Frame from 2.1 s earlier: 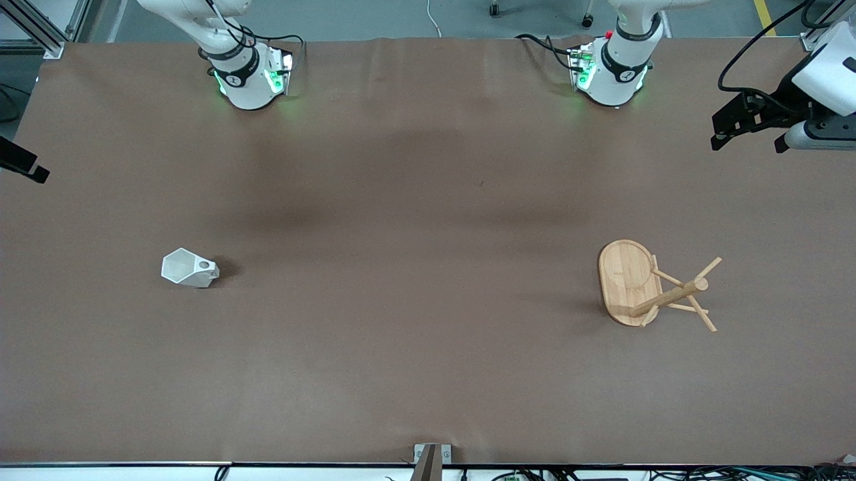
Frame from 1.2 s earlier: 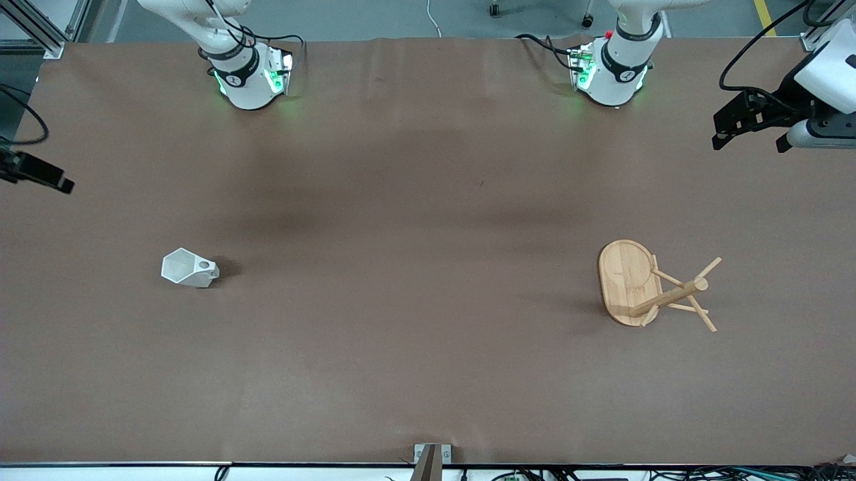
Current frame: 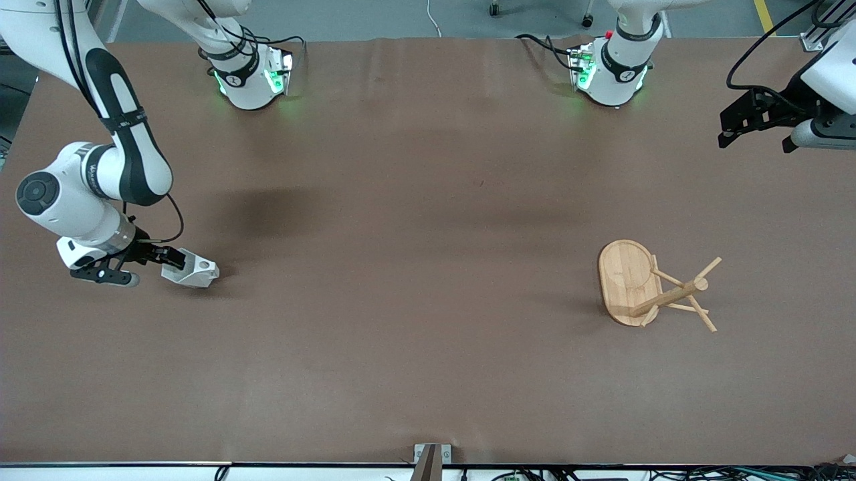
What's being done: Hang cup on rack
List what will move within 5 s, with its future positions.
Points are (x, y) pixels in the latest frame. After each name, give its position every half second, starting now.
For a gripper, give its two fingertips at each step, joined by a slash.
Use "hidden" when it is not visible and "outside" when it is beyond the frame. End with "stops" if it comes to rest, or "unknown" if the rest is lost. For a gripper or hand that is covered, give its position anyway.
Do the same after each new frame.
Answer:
white faceted cup: (190, 269) (189, 269) (188, 270) (186, 266) (226, 266) (346, 227) (405, 206) (421, 194) (434, 183) (441, 177) (442, 177)
robot's left gripper: (722, 144)/(781, 148) (714, 142)/(773, 148) (712, 142)/(770, 148) (711, 142)/(769, 148) (710, 142)/(767, 148) (654, 135)/(708, 149) (511, 87)/(556, 120) (460, 117)/(492, 162) (456, 139)/(479, 187) (450, 144)/(471, 192) (442, 144)/(462, 191)
robot's right gripper: (144, 261)/(179, 266) (159, 267)/(177, 269) (167, 269)/(174, 270) (169, 265)/(171, 265) (209, 267)/(211, 267) (335, 229)/(337, 229) (394, 209)/(395, 208) (426, 185)/(427, 185) (431, 181)/(432, 180) (435, 176)/(436, 176) (440, 171)/(441, 170)

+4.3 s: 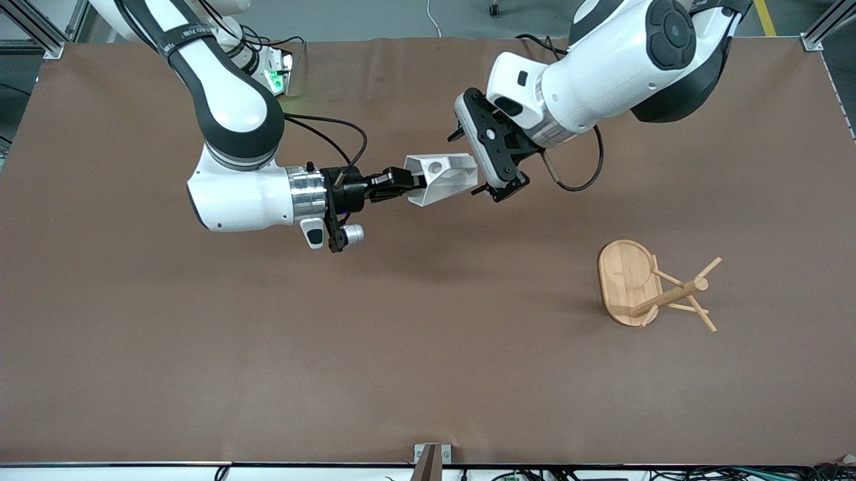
white faceted cup: (440, 178) (441, 177) (443, 177) (444, 176) (444, 176) (442, 178) (437, 183) (448, 200) (488, 230) (535, 255) (558, 265)
robot's left gripper: (453, 140)/(475, 189) (443, 143)/(463, 190) (442, 146)/(463, 193) (444, 151)/(463, 191) (445, 152)/(463, 189) (443, 153)/(460, 189) (443, 160)/(459, 194) (449, 173)/(473, 201) (477, 204)/(511, 219) (519, 232)/(554, 240) (541, 242)/(574, 248)
robot's right gripper: (431, 181)/(432, 180) (440, 171)/(441, 170) (440, 173)/(441, 172) (437, 177)/(438, 176) (436, 177)/(437, 176) (431, 178)/(441, 171) (366, 218)/(390, 206) (240, 260)/(269, 257) (96, 274)/(134, 269) (11, 227)/(62, 231) outside/(52, 182)

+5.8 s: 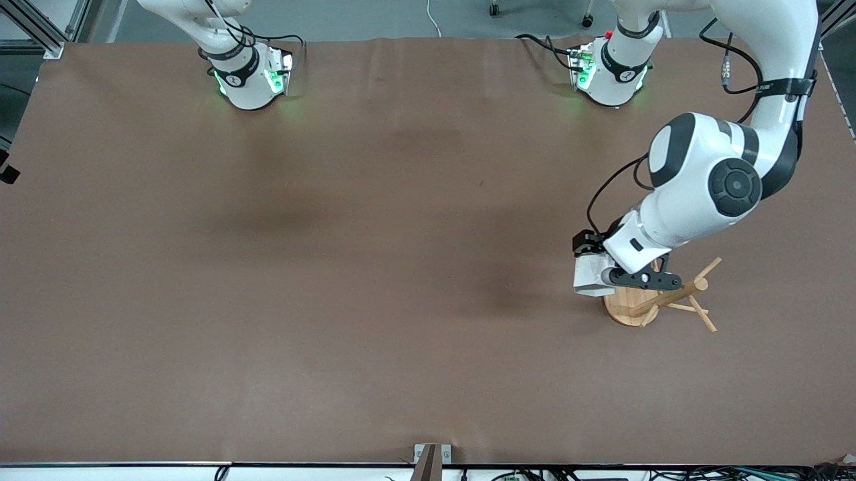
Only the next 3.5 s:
white faceted cup: (595, 273) (619, 278) (639, 282) (643, 282) (648, 286) (653, 293) stops
robot's left gripper: (579, 253)/(611, 256) (604, 258)/(636, 263) (622, 260)/(653, 267) (627, 259)/(659, 267) (626, 258)/(666, 268) (632, 244)/(676, 254) (696, 201)/(751, 212) (702, 154)/(760, 160)

